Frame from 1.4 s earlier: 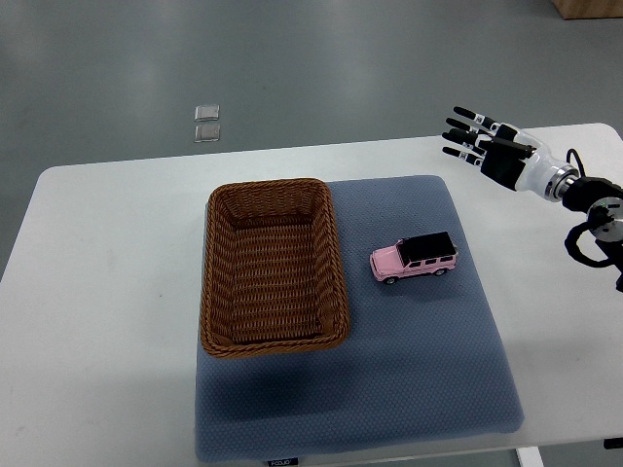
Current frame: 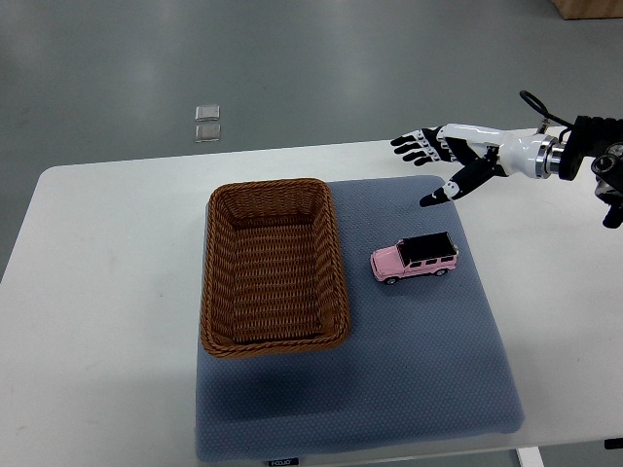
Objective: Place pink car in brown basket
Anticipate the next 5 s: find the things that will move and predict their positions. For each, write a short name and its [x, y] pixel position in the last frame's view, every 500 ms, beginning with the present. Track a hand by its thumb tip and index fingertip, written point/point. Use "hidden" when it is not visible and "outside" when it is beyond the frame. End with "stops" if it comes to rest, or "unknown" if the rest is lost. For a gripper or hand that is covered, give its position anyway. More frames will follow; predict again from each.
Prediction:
pink toy car: [414, 258] [414, 258] [414, 258] [414, 257] [411, 245] [386, 214] [326, 208] [280, 245] [274, 281] stops
black and white robot hand: [421, 203]/[391, 143] [427, 257]/[379, 204] [425, 271]/[380, 220] [425, 270]/[387, 233] [423, 258]/[389, 228] [400, 228]/[363, 196] [341, 222]/[304, 187] [297, 231]/[263, 186] [306, 202]/[272, 138] [393, 170]/[359, 125] [445, 151]/[411, 118]

